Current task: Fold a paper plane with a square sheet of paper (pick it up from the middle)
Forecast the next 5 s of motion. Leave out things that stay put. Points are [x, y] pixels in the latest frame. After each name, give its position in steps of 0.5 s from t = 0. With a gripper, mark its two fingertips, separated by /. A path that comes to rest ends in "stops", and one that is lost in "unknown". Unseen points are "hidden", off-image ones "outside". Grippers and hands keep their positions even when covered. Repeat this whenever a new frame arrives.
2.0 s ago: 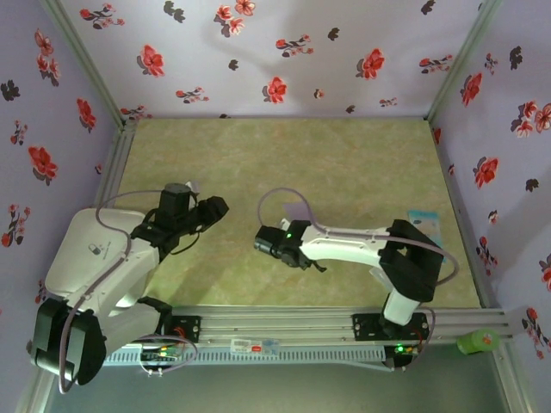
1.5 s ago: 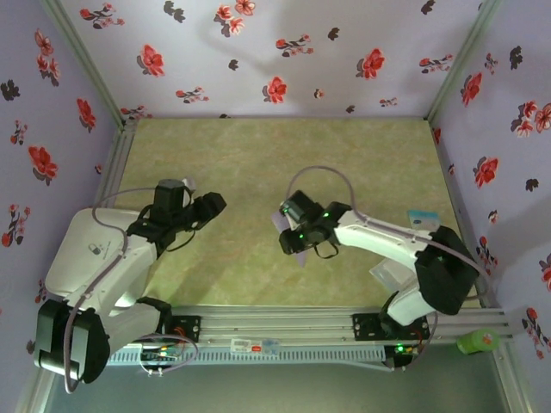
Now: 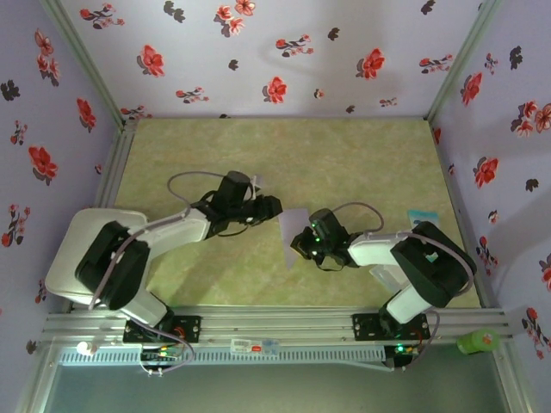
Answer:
lilac folded paper: [295, 234] [295, 234] [296, 235] [296, 235] [296, 236] [296, 236] [295, 235] [296, 233] [298, 231] [300, 228] [301, 224]
robot's left gripper: [276, 212]/[283, 208] [288, 220]/[289, 219] [286, 226]/[287, 225] [287, 226]/[287, 226] [286, 227]/[287, 227] [286, 227]/[287, 227] [287, 228]/[287, 227] [287, 228]/[287, 228] [284, 228]/[287, 227] [282, 221]/[290, 219] [292, 238]/[301, 243]
robot's right gripper: [293, 246]/[294, 247] [292, 245]/[293, 247] [300, 237]/[306, 242] [311, 228]/[317, 234] [310, 229]/[315, 235] [310, 230]/[316, 235] [305, 225]/[310, 230] [302, 220]/[307, 224] [303, 225]/[303, 225] [313, 221]/[313, 221] [313, 219]/[313, 219]

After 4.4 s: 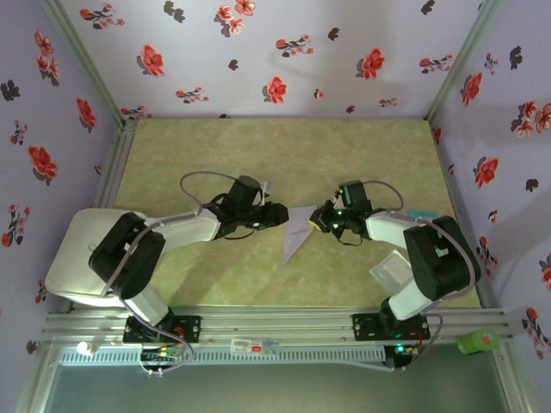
robot's left gripper: [282, 219]/[289, 216] [291, 239]/[301, 244] [291, 236]/[301, 244] [290, 240]/[298, 247] [290, 242]/[294, 245] [291, 243]/[292, 244] [293, 243]/[293, 243] [292, 244]/[293, 244] [294, 243]/[294, 243] [295, 246]/[295, 246] [294, 248]/[294, 248]
robot's right gripper: [310, 220]/[311, 220] [313, 219]/[313, 219] [313, 219]/[313, 219] [312, 218]/[312, 218] [312, 218]/[312, 218] [312, 218]/[313, 219] [324, 211]/[331, 218] [329, 214]/[336, 222] [324, 220]/[330, 227] [311, 223]/[311, 223] [298, 227]/[298, 227]

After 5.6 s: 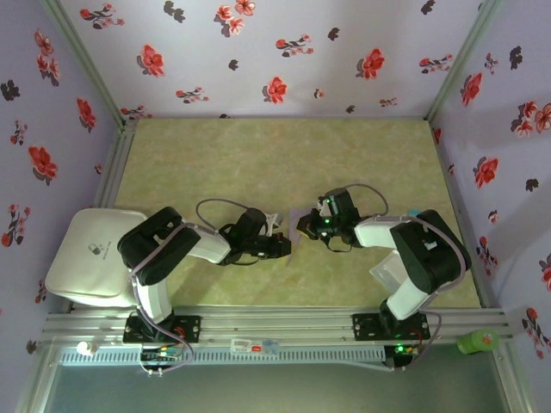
robot's left gripper: [293, 249]/[293, 249] [294, 250]/[294, 250] [294, 250]/[294, 250] [294, 250]/[294, 250] [294, 250]/[294, 250] [293, 251]/[294, 250] [293, 253]/[294, 252] [293, 257]/[293, 257] [292, 261]/[292, 261] [289, 262]/[292, 262] [290, 246]/[293, 245]

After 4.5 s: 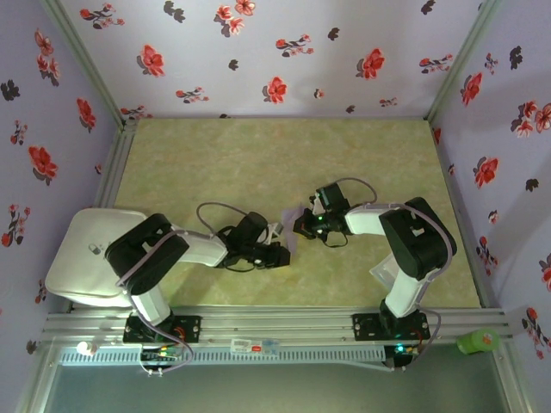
robot's left gripper: [289, 263]/[292, 262] [291, 245]/[293, 245] [300, 245]/[300, 245] [298, 250]/[298, 250] [296, 255]/[297, 255] [294, 261]/[294, 261] [291, 267]/[291, 267] [290, 252]/[290, 252] [297, 242]/[297, 242] [294, 246]/[294, 246] [289, 249]/[290, 249]

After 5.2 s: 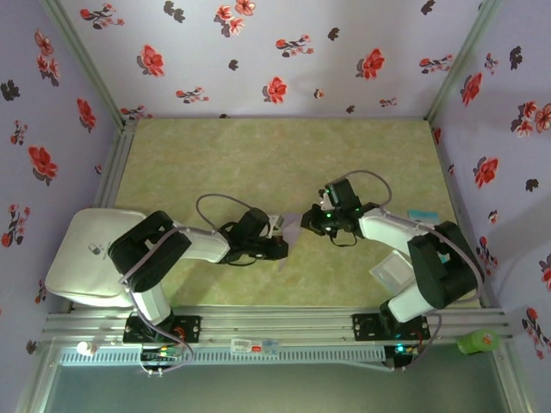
robot's right gripper: [302, 225]/[303, 226] [297, 241]/[297, 241] [291, 239]/[291, 239] [293, 234]/[293, 234] [298, 228]/[298, 228] [311, 217]/[311, 217] [307, 213]/[308, 214] [294, 236]/[294, 236] stops

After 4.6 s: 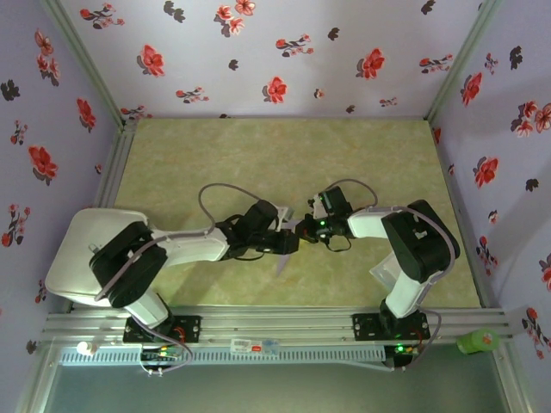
robot's left gripper: [298, 245]/[300, 245] [294, 256]/[295, 256] [282, 269]/[283, 269] [286, 254]/[287, 254] [292, 245]/[293, 245] [290, 250]/[290, 250] [290, 249]/[290, 249] [291, 250]/[291, 250] [289, 228]/[295, 226] [280, 238]/[284, 237] [283, 248]/[288, 247]
robot's right gripper: [296, 236]/[296, 236] [296, 235]/[296, 235] [296, 235]/[296, 235] [297, 235]/[297, 235] [298, 234]/[298, 234] [300, 230]/[301, 231] [306, 229]/[306, 229] [316, 208]/[318, 209] [315, 231]/[318, 233] [310, 232]/[313, 234] [308, 233]/[311, 235]

